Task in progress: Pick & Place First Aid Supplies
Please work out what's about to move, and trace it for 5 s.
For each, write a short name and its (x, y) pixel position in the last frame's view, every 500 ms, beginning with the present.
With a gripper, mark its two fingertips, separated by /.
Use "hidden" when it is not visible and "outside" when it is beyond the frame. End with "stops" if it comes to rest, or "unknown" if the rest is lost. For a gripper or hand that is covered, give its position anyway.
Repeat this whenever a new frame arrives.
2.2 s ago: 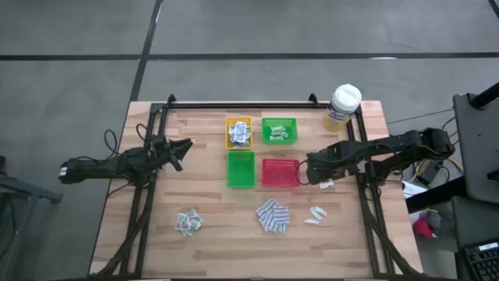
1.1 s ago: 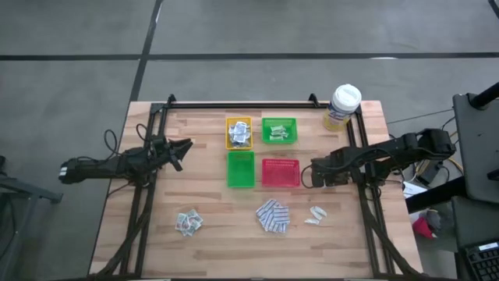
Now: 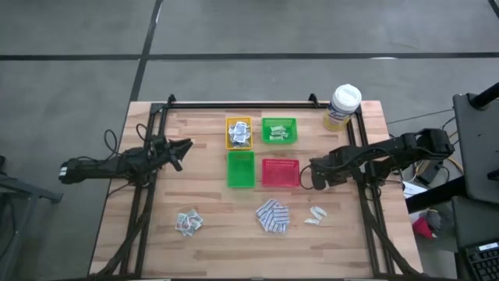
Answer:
small white packet: (324, 185) hidden hidden hidden (280, 133) stops
robot's right gripper: (332, 185)/(332, 185) (319, 180)/(319, 180) (294, 164)/(294, 164) (280, 133)/(280, 133) (275, 125)/(275, 125) (280, 131)/(280, 131) (281, 131)/(281, 131) (281, 131)/(282, 130) (281, 134)/(284, 132) (290, 154)/(292, 152) (309, 180)/(311, 177)

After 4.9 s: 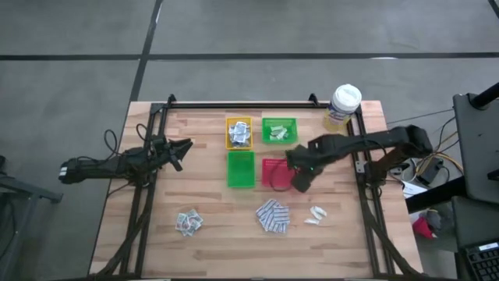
robot's right gripper: (306, 174)/(308, 172) (327, 201)/(329, 199) (321, 211)/(323, 207) (323, 214)/(326, 209) (320, 217)/(322, 212) (322, 216)/(325, 211) (322, 214)/(325, 209) (323, 212)/(327, 208) (323, 211)/(327, 208) (322, 213)/(325, 209) (326, 211)/(330, 207)

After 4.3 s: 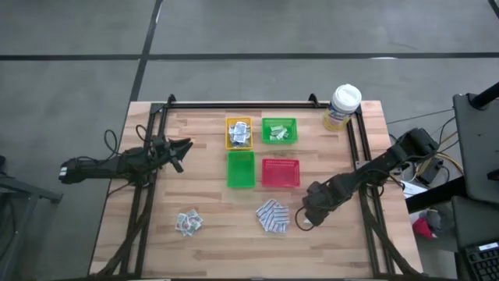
robot's right gripper: (321, 213)/(324, 209) (323, 213)/(326, 209) (329, 210)/(333, 207) (330, 209)/(333, 207) (332, 208)/(333, 208) (329, 208)/(329, 208) (305, 184)/(305, 184) (293, 139)/(293, 139) (291, 120)/(291, 120) (284, 120)/(284, 120) (280, 124)/(280, 124)

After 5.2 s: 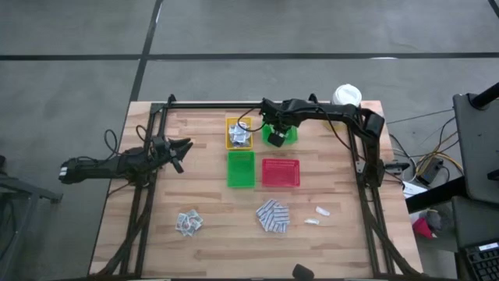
robot's right gripper: (279, 127)/(279, 127) (280, 127)/(280, 127) (280, 127)/(280, 127) (278, 130)/(279, 128) (277, 124)/(279, 120) (289, 135)/(291, 133) (307, 163)/(308, 162) (327, 201)/(328, 200) (320, 214)/(321, 213) (323, 215)/(326, 212) (326, 214)/(329, 213)

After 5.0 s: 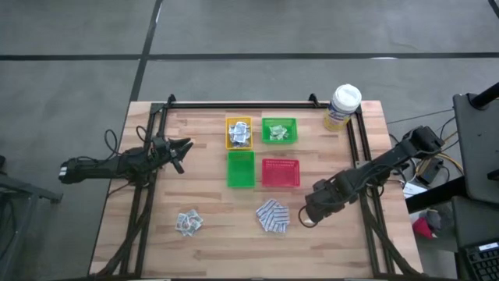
robot's right gripper: (326, 214)/(329, 213) (321, 217)/(325, 215) (323, 216)/(328, 215) (324, 214)/(330, 214) (324, 215)/(329, 214) (325, 214)/(330, 213) (325, 215)/(328, 214) (326, 215)/(327, 214) (326, 215)/(326, 215) (323, 214)/(323, 214) (306, 202)/(306, 202)

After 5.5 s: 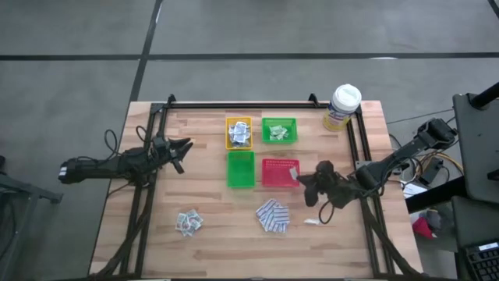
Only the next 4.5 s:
small white packet: (294, 174) (292, 156) (290, 137) (282, 128) (278, 123) (278, 125) (279, 128) stops
robot's right gripper: (297, 177)/(297, 177) (298, 166)/(298, 166) (291, 142)/(292, 142) (287, 120)/(287, 120) (283, 127)/(283, 127) (281, 132)/(281, 132) (283, 133)/(283, 133) (285, 133)/(287, 131) (289, 132)/(291, 129) (302, 164)/(303, 162)

